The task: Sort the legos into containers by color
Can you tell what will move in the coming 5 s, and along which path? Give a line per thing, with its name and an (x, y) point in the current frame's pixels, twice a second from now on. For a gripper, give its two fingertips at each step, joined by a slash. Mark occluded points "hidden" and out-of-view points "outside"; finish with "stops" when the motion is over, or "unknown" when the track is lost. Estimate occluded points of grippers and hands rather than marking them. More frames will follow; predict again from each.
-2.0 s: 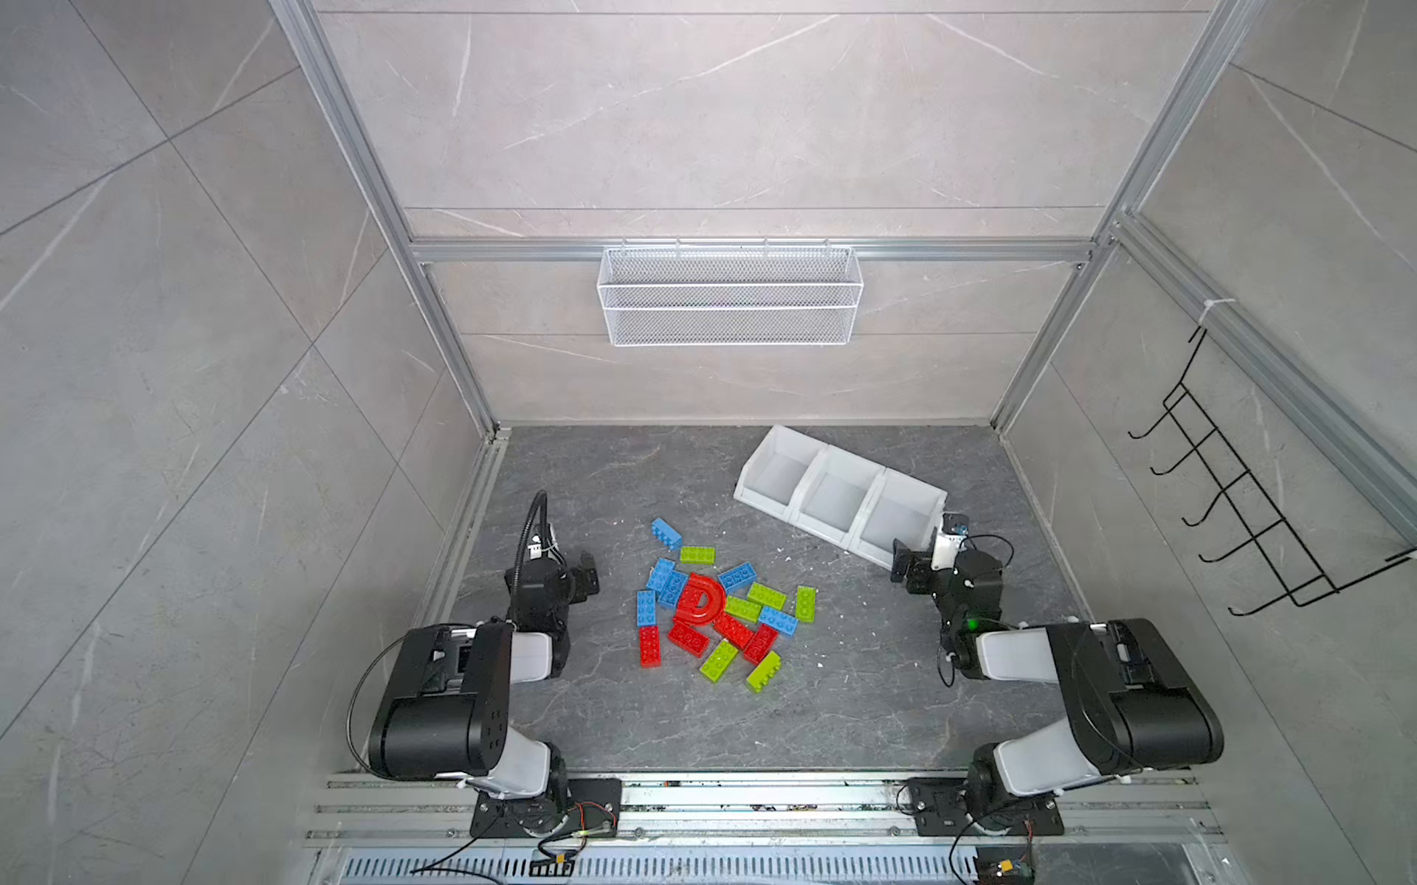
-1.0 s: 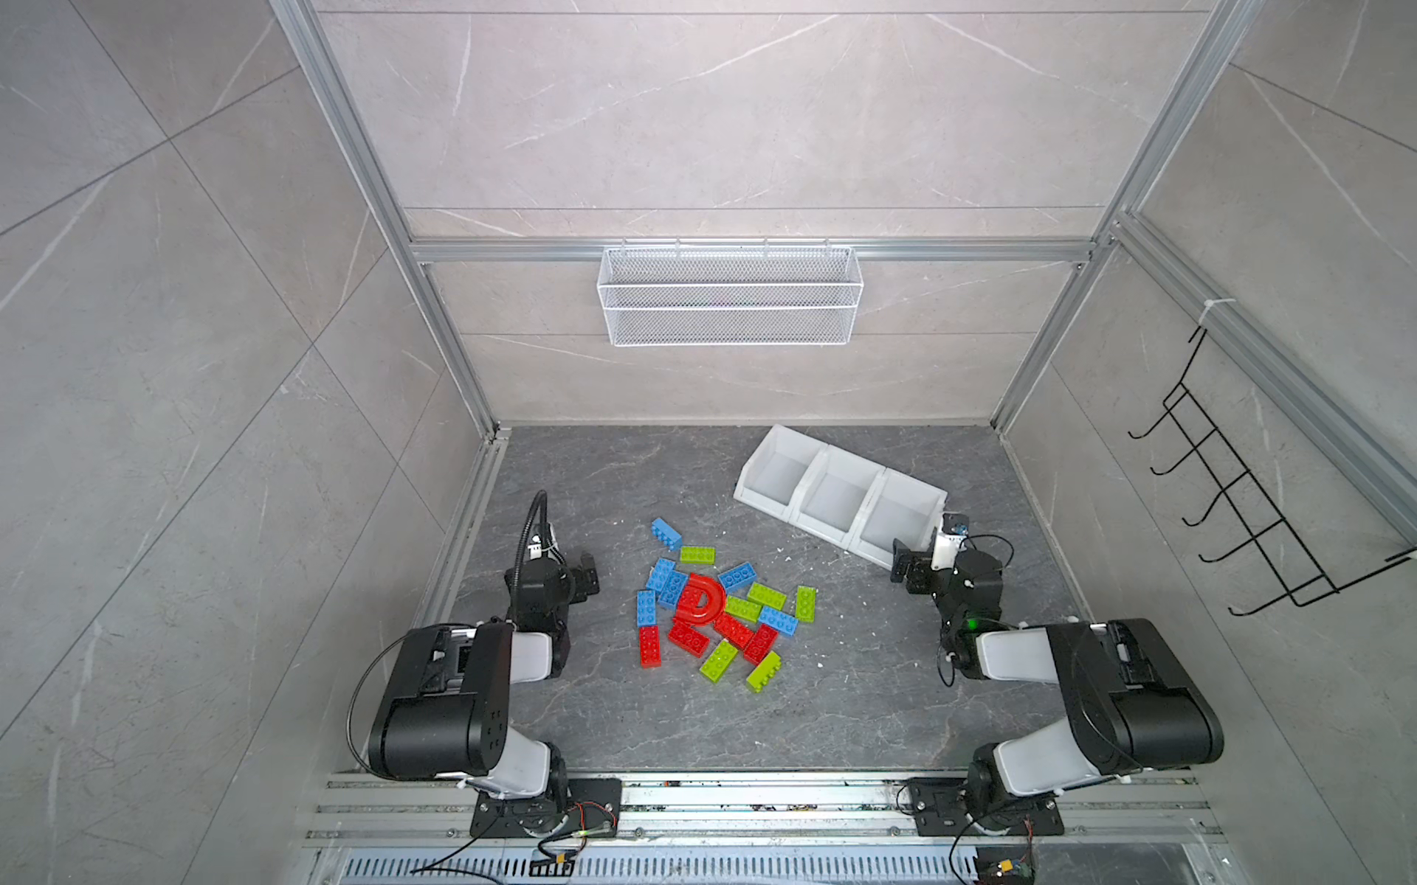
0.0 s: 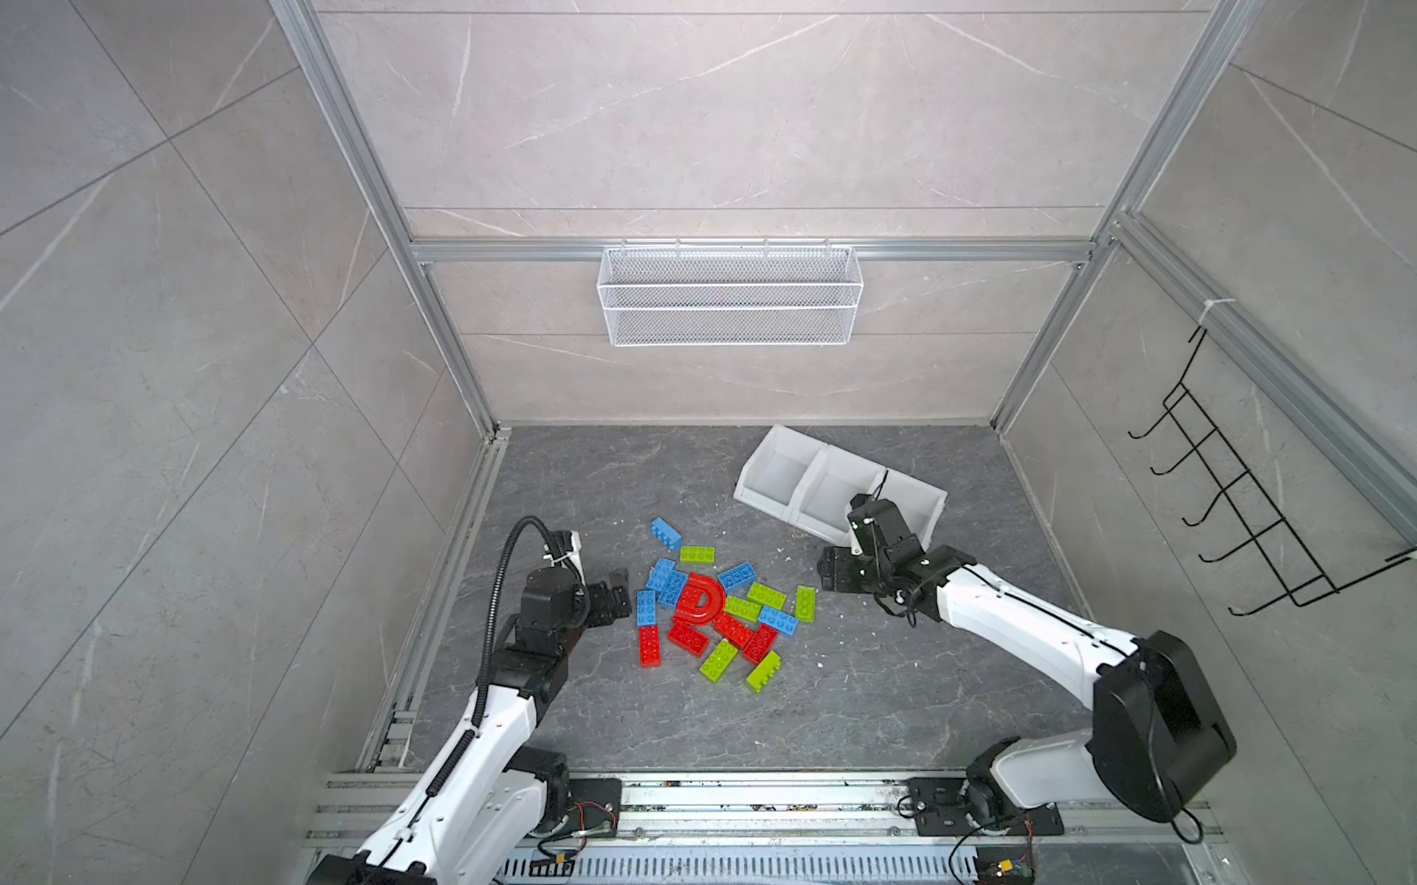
green lego brick: (806, 604) (806, 604) (806, 604) (806, 604) (806, 604) (806, 604) (806, 604) (806, 604) (807, 604) (825, 590) (886, 528)
right gripper: (819, 569)/(828, 553) (838, 519)/(848, 508) (838, 508)/(849, 504) (841, 507)/(852, 504) (835, 507)/(852, 504) (823, 540)/(842, 537) (805, 591)/(826, 586) (789, 607)/(815, 602) (794, 608)/(816, 603) (814, 592)/(834, 587) (877, 530)/(895, 526)

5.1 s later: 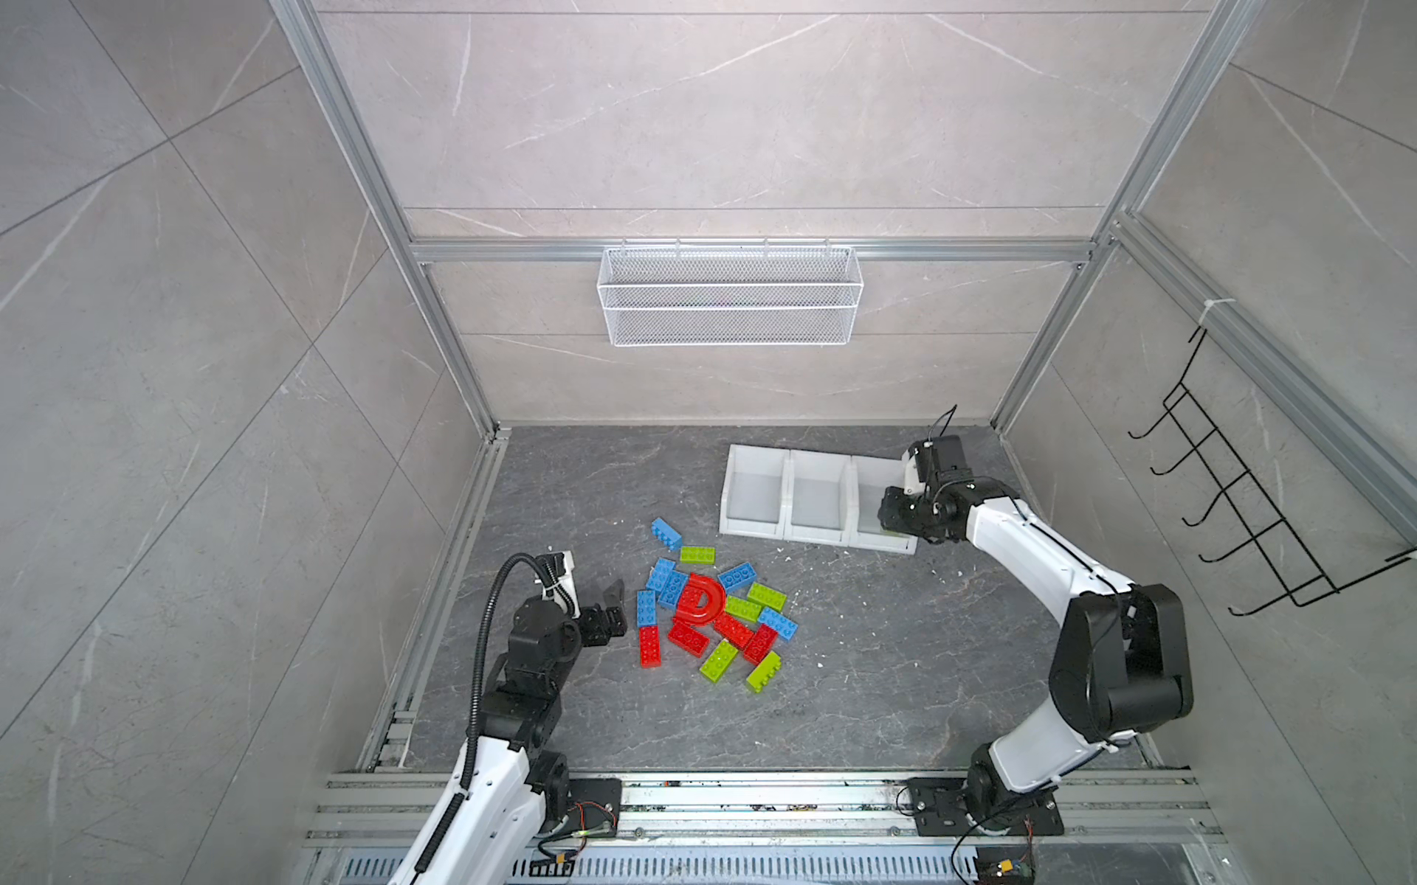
green lego brick: (766, 595) (766, 595) (766, 595) (766, 595) (766, 595) (766, 595) (769, 595) (777, 593) (797, 591) (845, 553) (878, 512)
right gripper: (886, 522)/(903, 518) (879, 502)/(897, 498) (873, 498)/(894, 494) (852, 525)/(876, 522) (786, 593)/(807, 583) (767, 600)/(785, 586) (761, 599)/(779, 586) (767, 596)/(785, 584) (786, 592)/(803, 582) (835, 552)/(852, 544) (872, 509)/(892, 502)

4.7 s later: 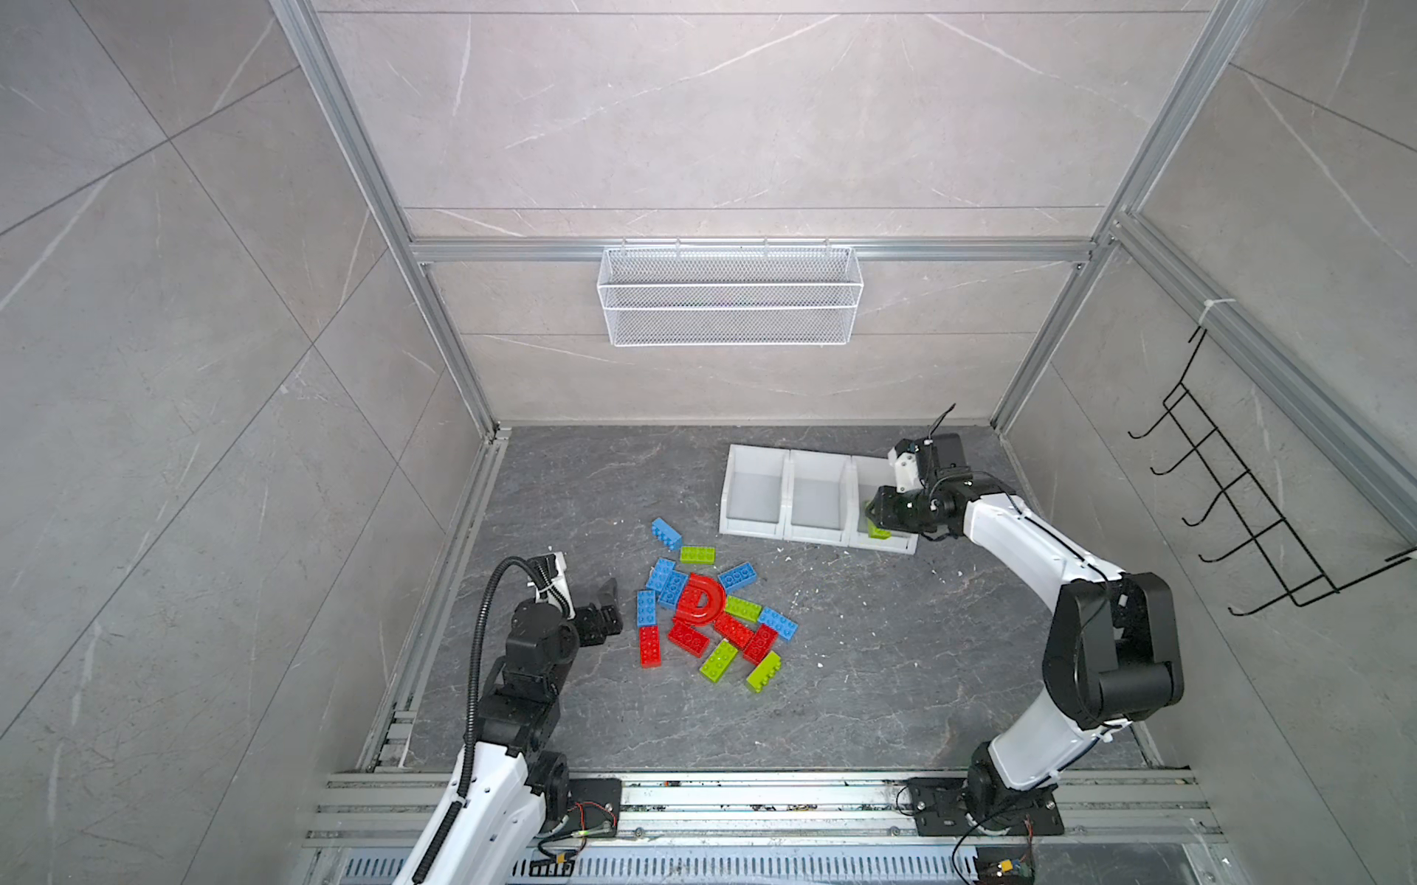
green lego brick: (877, 524) (879, 501) hidden (872, 493) (872, 493) (872, 493) (872, 493) (872, 493) (872, 493) hidden hidden
blue lego brick: (777, 624) (777, 624) (777, 624) (777, 624) (777, 624) (779, 619) (790, 608) (798, 604) (801, 603) (807, 577) (810, 545)
right gripper: (868, 522)/(886, 516) (876, 497)/(897, 490) (842, 523)/(864, 516) (796, 583)/(817, 572) (775, 623)/(793, 610) (773, 621)/(790, 608) (786, 609)/(805, 597) (790, 607)/(810, 596) (790, 607)/(808, 597) (798, 580)/(816, 571) (803, 543)/(822, 534)

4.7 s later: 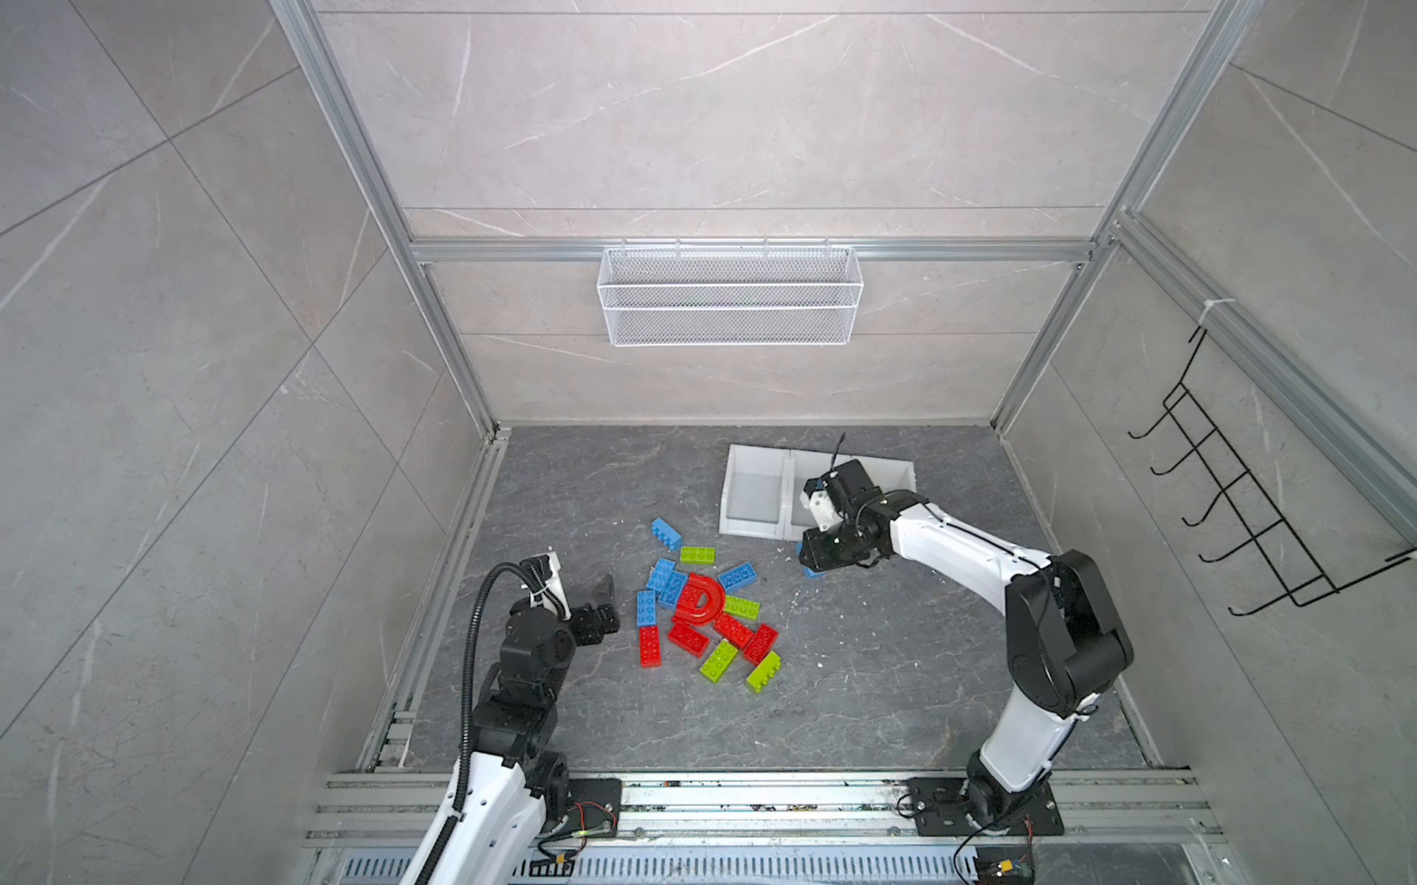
blue lego brick: (810, 560) (809, 536) (808, 511) hidden hidden hidden hidden (808, 509) hidden (808, 509) (808, 509)
blue lego brick: (737, 577) (737, 577) (737, 577) (737, 577) (737, 577) (737, 577) (737, 577) (737, 577) (764, 554) (810, 513) (826, 478)
right gripper: (804, 562)/(821, 553) (803, 530)/(822, 521) (802, 498)/(823, 489) (775, 519)/(794, 519) (742, 553)/(758, 564) (733, 563)/(747, 576) (729, 567)/(743, 580) (726, 571)/(740, 584) (754, 547)/(766, 562) (801, 507)/(813, 522) (817, 471)/(826, 487)

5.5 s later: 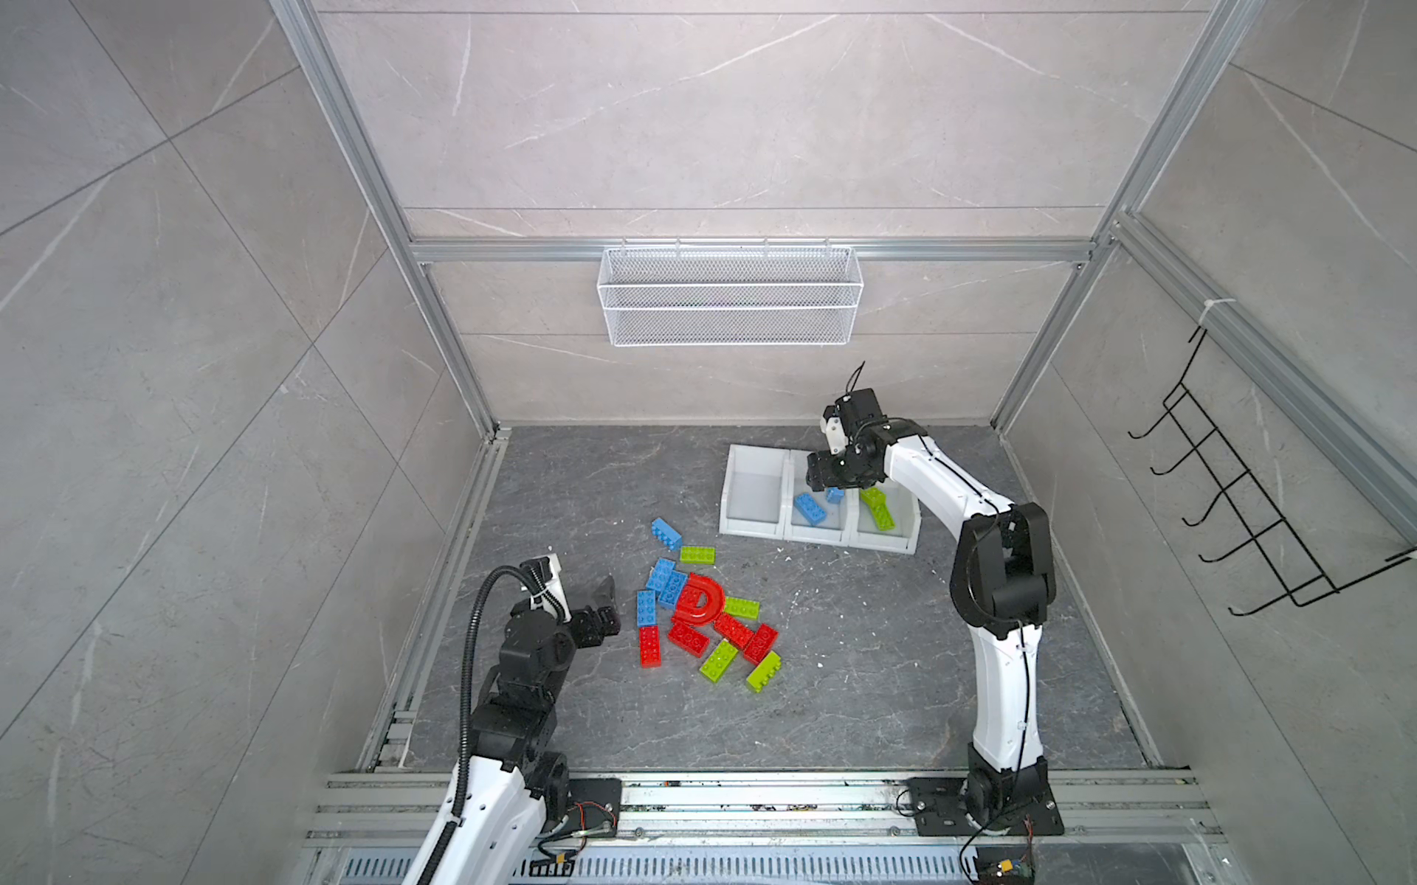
green lego brick: (762, 670) (762, 670) (762, 670) (762, 670) (762, 670) hidden hidden hidden hidden (886, 520) hidden
right gripper: (810, 469)/(821, 491) (804, 507)/(817, 527) (761, 571)/(776, 589) (751, 623)/(768, 641) (747, 656)/(766, 677) (746, 667)/(764, 684) (751, 664)/(766, 679) (797, 551)/(810, 566) (864, 487)/(875, 502) (872, 471)/(883, 493) (810, 520)/(824, 540)

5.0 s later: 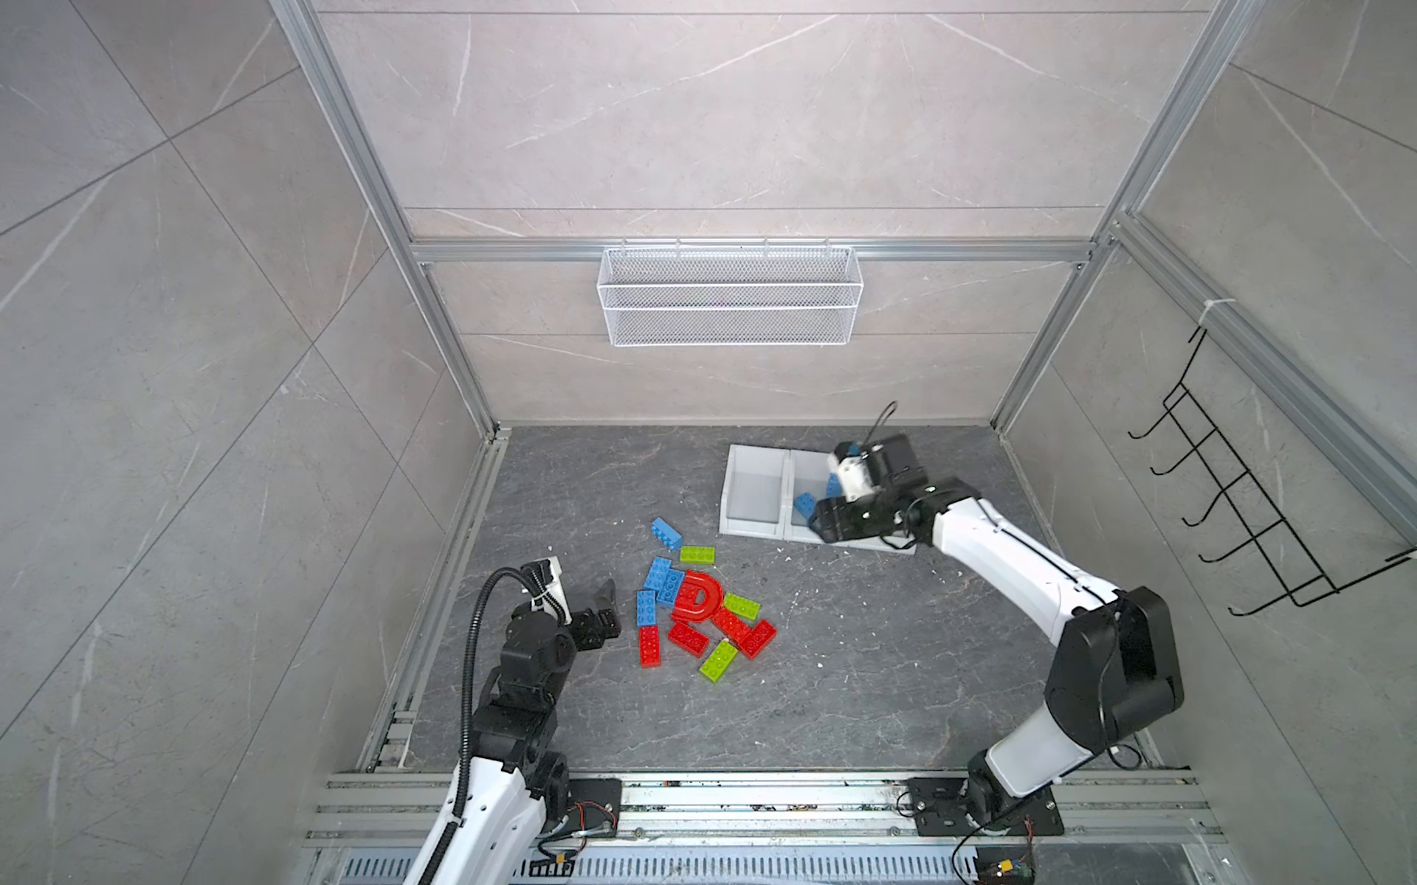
red lego arch piece: (697, 595) (697, 595) (697, 595) (697, 595) (697, 595) (704, 597) (704, 597) (704, 597) (713, 595) (717, 589) (728, 559)
right gripper: (810, 520)/(824, 540) (726, 580)/(742, 597) (707, 584)/(723, 601) (695, 584)/(713, 600) (693, 584)/(711, 600) (702, 584)/(720, 600) (687, 587)/(707, 602) (675, 591)/(697, 606) (689, 591)/(704, 606) (693, 586)/(706, 600) (705, 556)/(719, 569)

